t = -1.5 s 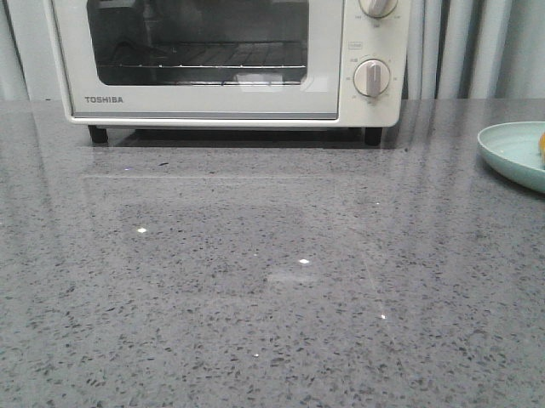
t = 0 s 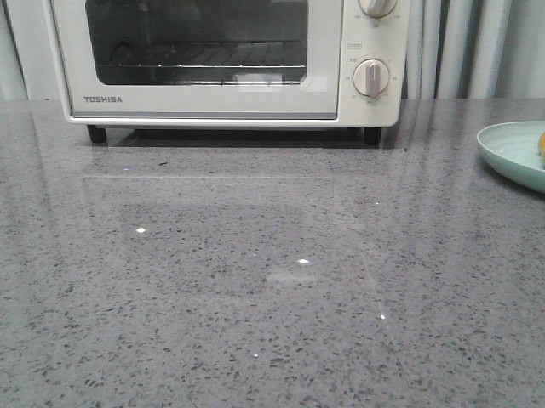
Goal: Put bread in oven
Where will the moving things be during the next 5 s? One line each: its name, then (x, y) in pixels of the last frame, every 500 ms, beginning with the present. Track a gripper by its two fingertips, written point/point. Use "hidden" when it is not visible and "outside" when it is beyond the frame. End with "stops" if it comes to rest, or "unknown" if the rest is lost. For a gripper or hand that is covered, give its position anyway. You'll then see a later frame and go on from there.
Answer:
oven door with glass window: (200, 54) (200, 54) (200, 54) (200, 54) (200, 54) (200, 54) (200, 54) (200, 54) (200, 54) (195, 55) (187, 130)

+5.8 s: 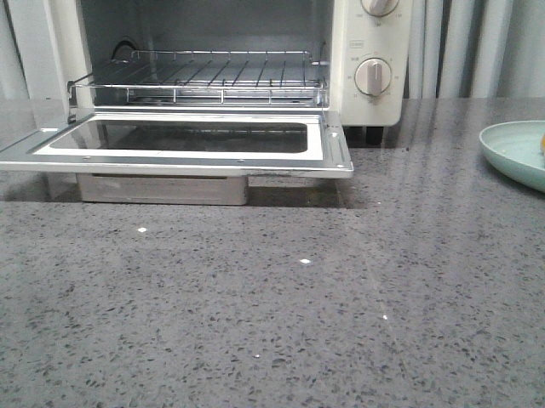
golden croissant: (542, 146) (542, 146) (542, 146) (526, 76) (449, 7) (312, 11) (235, 25) (224, 36) (231, 47) (238, 54) (238, 54)
right gripper: outside outside outside outside outside outside (219, 14)/(238, 3) (222, 26)/(240, 12) (213, 39)/(244, 12) (171, 32)/(219, 2) outside

